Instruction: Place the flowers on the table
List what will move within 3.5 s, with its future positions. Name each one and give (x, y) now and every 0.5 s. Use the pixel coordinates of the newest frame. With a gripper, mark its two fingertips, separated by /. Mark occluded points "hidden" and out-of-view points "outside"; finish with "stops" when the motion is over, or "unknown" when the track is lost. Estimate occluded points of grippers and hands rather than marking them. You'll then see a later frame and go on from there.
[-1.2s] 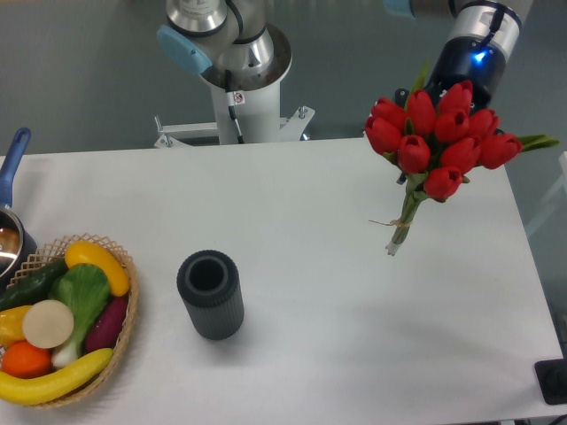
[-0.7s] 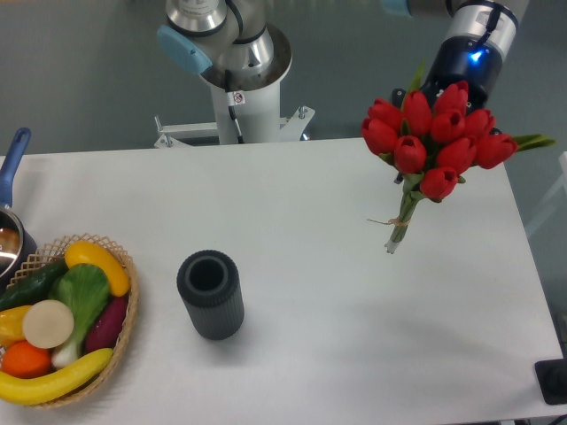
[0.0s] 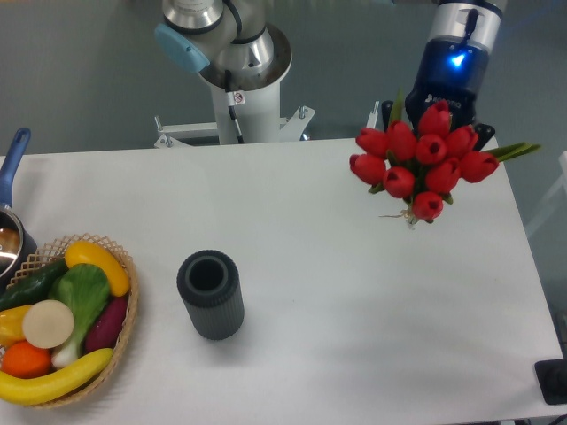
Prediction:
red tulip bouquet: (423, 166) (395, 198) (379, 231) (363, 264) (353, 291) (352, 312) stops
gripper: (432, 195)/(401, 187) (411, 212)/(383, 207) (392, 227)/(367, 222) (378, 251)/(357, 244) (374, 285)/(354, 276) (377, 294)/(358, 286) (425, 279)/(371, 265) (458, 211)/(398, 197)

